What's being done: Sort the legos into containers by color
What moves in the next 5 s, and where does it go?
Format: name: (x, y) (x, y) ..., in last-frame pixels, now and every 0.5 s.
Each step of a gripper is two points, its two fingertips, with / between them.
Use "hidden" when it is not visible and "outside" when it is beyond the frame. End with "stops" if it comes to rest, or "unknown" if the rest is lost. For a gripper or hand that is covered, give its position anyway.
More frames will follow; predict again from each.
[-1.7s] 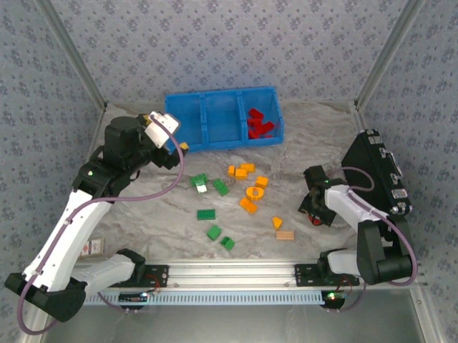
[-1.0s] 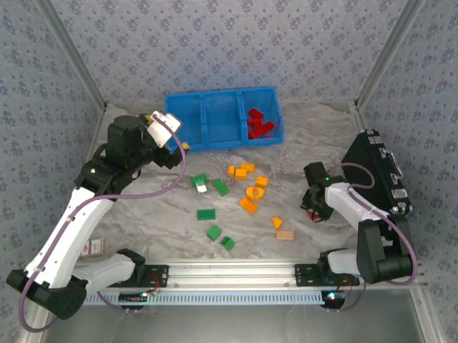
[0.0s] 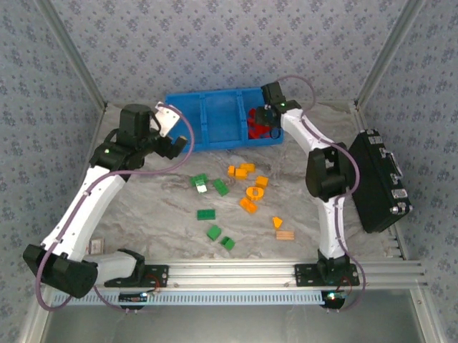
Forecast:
red lego brick: (260, 125) (257, 129) (255, 132) (253, 134) stops
small shiny green lego brick: (201, 187) (201, 187) (201, 187) hidden hidden hidden hidden hidden hidden hidden (193, 134)
robot's left gripper: (156, 119)/(181, 138) (157, 118)/(182, 136) (162, 128)/(187, 140) (185, 182)/(206, 183) (189, 192)/(207, 190) (193, 189)/(203, 187) (194, 185)/(202, 185) (181, 145)/(190, 144) (174, 137)/(182, 135) (175, 131)/(188, 128) (171, 108)/(188, 105)
robot's right gripper: (261, 118)/(271, 120) (255, 120)/(268, 121) (254, 127)/(271, 128) (260, 134)/(279, 134) (272, 152)/(293, 152) (275, 157)/(296, 156) (278, 161)/(298, 160) (271, 197)/(289, 198) (271, 215)/(289, 219) (273, 221)/(290, 223) (277, 223)/(287, 224)

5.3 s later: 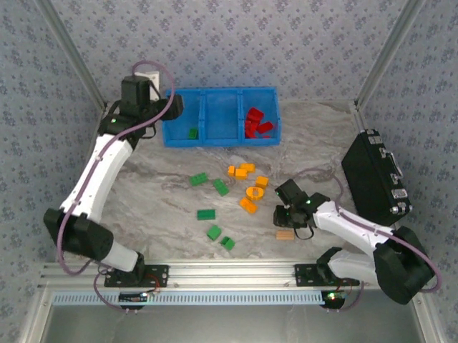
long green lego brick: (199, 179) (199, 179) (199, 179) (199, 179) (199, 179) (199, 179) (198, 182) (199, 183) (198, 183) (188, 128) (182, 128)
robot's left gripper: (158, 103)/(178, 101) (138, 145)/(160, 147) (152, 190)/(170, 186) (164, 200)/(181, 193) (179, 180)/(195, 174) (194, 175)/(212, 171) (194, 180)/(212, 179) (197, 181)/(207, 181) (196, 178)/(202, 179) (185, 120)/(192, 120) (182, 121)/(190, 120)
robot's right gripper: (278, 220)/(285, 221) (250, 151)/(257, 151) (222, 122)/(228, 120) (217, 129)/(228, 127) (219, 135)/(230, 132) (240, 136)/(252, 132) (256, 149)/(269, 145) (267, 157)/(281, 155) (266, 188)/(281, 186) (250, 214)/(264, 206) (246, 217)/(259, 207)

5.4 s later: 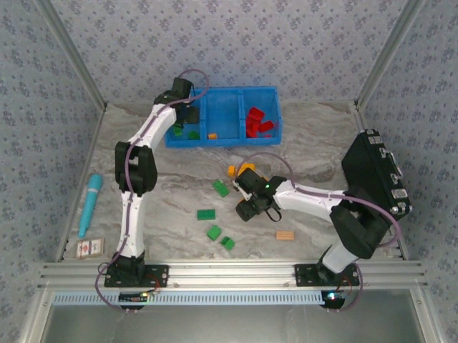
long orange lego brick: (248, 205) hidden hidden hidden hidden hidden hidden (223, 131) stops
robot's left gripper: (178, 119)/(193, 119) (162, 114)/(181, 113) (167, 180)/(185, 180) (182, 207)/(200, 205) (188, 215)/(208, 216) (194, 212)/(214, 213) (196, 213)/(215, 214) (197, 214)/(212, 215) (194, 187)/(210, 188) (175, 129)/(190, 128) (174, 128)/(188, 127)
robot's right gripper: (244, 212)/(257, 203) (243, 210)/(252, 203) (242, 200)/(247, 196) (223, 153)/(229, 150) (223, 137)/(229, 135) (223, 127)/(229, 125) (219, 127)/(229, 124) (218, 130)/(232, 125) (226, 125)/(240, 119) (235, 174)/(249, 163) (245, 193)/(258, 180)

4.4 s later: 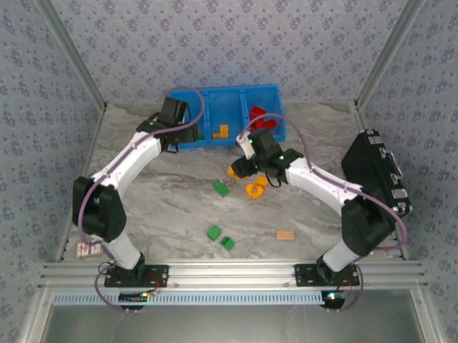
round orange lego piece: (254, 191) hidden hidden (248, 189) hidden hidden hidden hidden hidden hidden (226, 134)
robot's left gripper: (177, 134)/(192, 133) (174, 129)/(188, 128) (175, 127)/(191, 126) (171, 112)/(192, 110) (150, 108)/(174, 107) (153, 166)/(177, 168) (181, 208)/(201, 214) (188, 221)/(208, 225) (195, 228)/(215, 234) (202, 230)/(221, 238) (204, 232)/(218, 237)
robot's right gripper: (236, 165)/(250, 156) (243, 193)/(257, 180) (247, 197)/(261, 185) (245, 196)/(259, 185) (246, 194)/(256, 186) (244, 188)/(252, 182) (224, 140)/(232, 135) (222, 134)/(231, 130) (220, 135)/(233, 129) (220, 132)/(235, 126) (229, 123)/(246, 115)

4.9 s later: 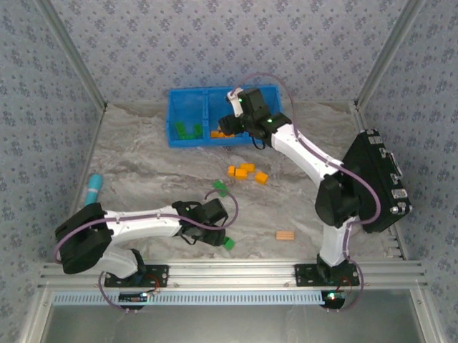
robot's left gripper: (202, 232)/(218, 237) (209, 233)/(216, 236) (206, 211)/(213, 213) (182, 137)/(190, 137) (175, 129)/(185, 130) (175, 127)/(187, 128) (154, 117)/(171, 119) (139, 159)/(158, 163) (148, 174)/(165, 176) (169, 186)/(184, 185) (180, 191)/(196, 190)
robot's right gripper: (225, 122)/(242, 114) (248, 134)/(266, 126) (268, 170)/(287, 165) (271, 184)/(289, 182) (273, 189)/(291, 189) (271, 192)/(290, 191) (261, 180)/(279, 178) (255, 176)/(272, 172) (257, 177)/(267, 175) (252, 148)/(261, 146) (253, 163)/(270, 159)

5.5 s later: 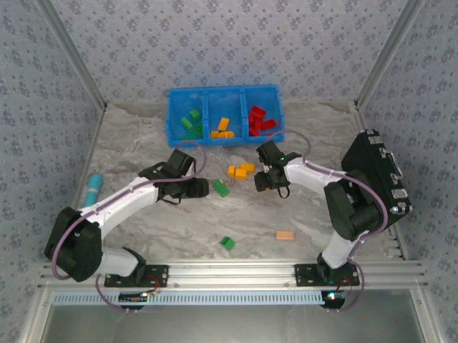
long green lego brick: (220, 188) (220, 188) (220, 188) (220, 188) (220, 188) (219, 190) (214, 191) hidden hidden (192, 130) (192, 130)
robot's left gripper: (188, 191)/(205, 190) (193, 189)/(212, 187) (203, 190)/(220, 187) (207, 192)/(225, 188) (209, 192)/(226, 188) (209, 192)/(223, 189) (210, 192)/(217, 191) (197, 182)/(203, 181) (181, 134)/(188, 132) (183, 126)/(196, 122) (180, 124)/(195, 120)
robot's right gripper: (261, 185)/(276, 182) (264, 184)/(271, 183) (249, 137)/(255, 135) (225, 125)/(231, 123) (221, 128)/(230, 124) (223, 130)/(234, 126) (236, 130)/(248, 126) (250, 166)/(264, 160) (239, 219)/(251, 204) (236, 241)/(249, 224) (227, 249)/(239, 231)

